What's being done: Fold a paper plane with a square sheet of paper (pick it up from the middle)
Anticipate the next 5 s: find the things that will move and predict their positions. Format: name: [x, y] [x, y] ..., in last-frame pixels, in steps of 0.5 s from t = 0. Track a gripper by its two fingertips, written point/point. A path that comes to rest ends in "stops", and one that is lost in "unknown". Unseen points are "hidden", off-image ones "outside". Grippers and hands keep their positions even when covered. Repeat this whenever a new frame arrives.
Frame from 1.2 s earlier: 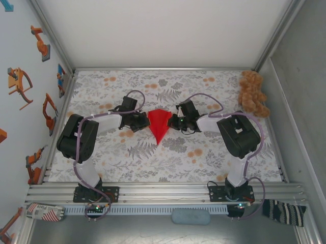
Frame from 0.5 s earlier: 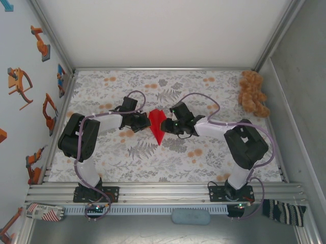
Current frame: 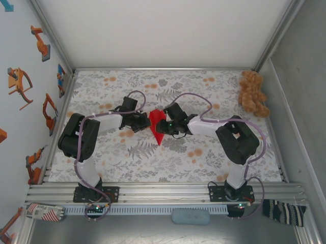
red folded paper plane: [158, 124] [158, 124] [158, 124] [158, 124] [161, 123] [170, 109] [173, 106] [175, 104] stops
robot's left gripper: [151, 126]/[151, 125] [151, 126]/[152, 125] [151, 126]/[152, 125] [151, 126]/[152, 125] [141, 121]/[146, 118] [121, 121]/[134, 115] [120, 123]/[134, 117] [121, 124]/[135, 118] [122, 126]/[136, 119] [122, 126]/[136, 119] [120, 123]/[134, 117]
robot's right gripper: [157, 129]/[161, 130] [153, 132]/[159, 132] [157, 132]/[160, 132] [157, 132]/[160, 132] [161, 129]/[162, 129] [172, 111]/[172, 111] [175, 113]/[177, 113] [173, 113]/[178, 113] [174, 111]/[180, 111] [173, 111]/[180, 110] [174, 104]/[181, 104]

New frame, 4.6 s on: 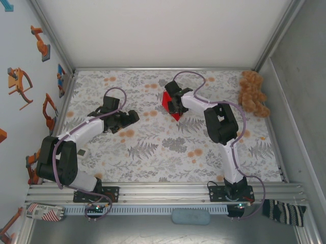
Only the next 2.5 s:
robot's left gripper: [122, 126]/[136, 119] [117, 121]/[133, 115] [91, 112]/[109, 106] [80, 121]/[98, 116] [88, 115]/[105, 114] [93, 113]/[110, 112]
robot's right gripper: [173, 111]/[180, 110] [175, 101]/[183, 100] [210, 96]/[230, 99] [230, 117]/[248, 123] [227, 114]/[245, 119] [224, 114]/[241, 118]

